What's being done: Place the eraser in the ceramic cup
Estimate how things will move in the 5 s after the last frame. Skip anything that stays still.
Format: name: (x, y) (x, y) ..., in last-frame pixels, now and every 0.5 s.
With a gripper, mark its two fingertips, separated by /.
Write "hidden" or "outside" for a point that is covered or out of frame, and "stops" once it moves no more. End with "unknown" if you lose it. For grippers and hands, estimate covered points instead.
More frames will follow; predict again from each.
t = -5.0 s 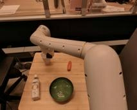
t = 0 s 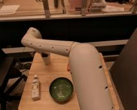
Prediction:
black eraser: (45, 54) (45, 54) (45, 54) (45, 54) (46, 54) (46, 54) (46, 54) (46, 54) (46, 55) (46, 57) (46, 59)
robot's right gripper: (47, 54)/(46, 54) (47, 54)/(47, 54) (48, 53)/(47, 53) (48, 53)/(47, 53) (48, 53)/(47, 53) (48, 53)/(48, 53) (49, 53)/(48, 53) (49, 53)/(48, 53) (51, 54)/(46, 55) (55, 56)/(42, 57) (54, 57)/(40, 59)

